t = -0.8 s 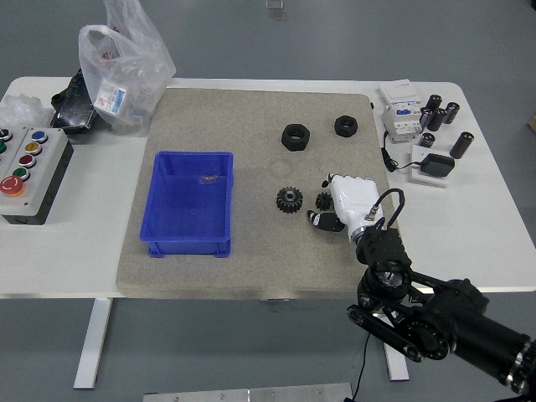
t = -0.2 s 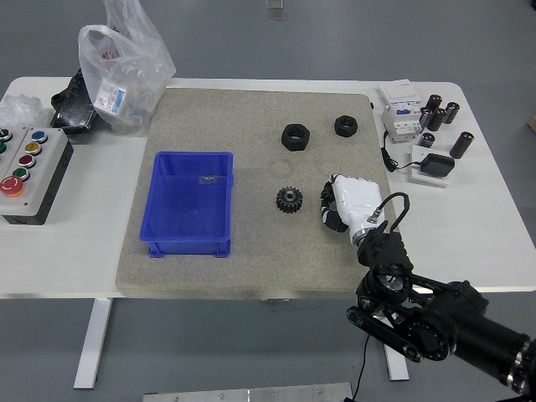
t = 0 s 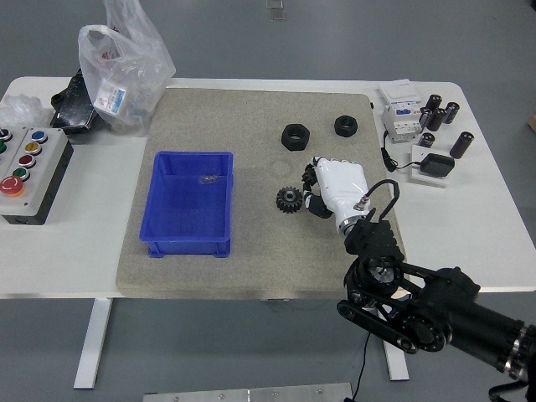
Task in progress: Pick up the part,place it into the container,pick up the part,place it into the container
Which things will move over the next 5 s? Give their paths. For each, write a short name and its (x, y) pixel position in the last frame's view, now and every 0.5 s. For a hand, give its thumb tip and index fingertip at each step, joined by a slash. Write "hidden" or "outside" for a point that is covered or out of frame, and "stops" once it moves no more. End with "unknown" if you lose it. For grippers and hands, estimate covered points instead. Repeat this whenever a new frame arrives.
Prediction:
small black gear: (311, 178) (183, 165) (197, 189) (201, 189) (178, 199) stops
large black gear: (289, 199) (289, 199) (289, 199) (289, 199) (289, 199) (289, 199) (289, 199) (289, 200) (262, 191) (214, 184) (198, 204)
white and black robot hand: (307, 187)/(304, 176) (183, 178)/(177, 160) (195, 202)/(189, 183) (203, 201)/(195, 182) (204, 191)/(200, 147) (240, 213)/(245, 163) (270, 228)/(282, 177) (277, 218)/(288, 187) (253, 204)/(258, 178) (207, 199)/(208, 170) (201, 207)/(196, 169)

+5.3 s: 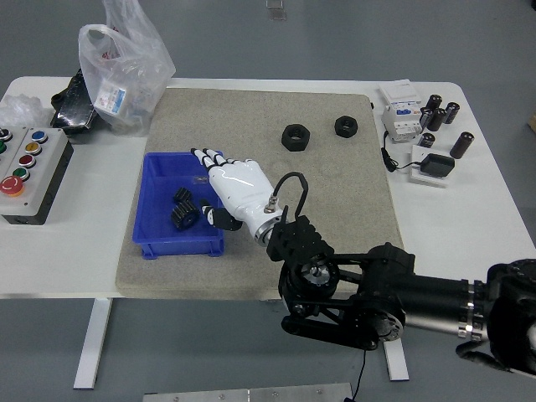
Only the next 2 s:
large black gear: (185, 215) (177, 225) (182, 222) stops
white and black robot hand: (203, 201)/(192, 150) (269, 164)/(277, 121) (337, 172)/(350, 145) (357, 175)/(370, 157) (387, 166)/(391, 154)

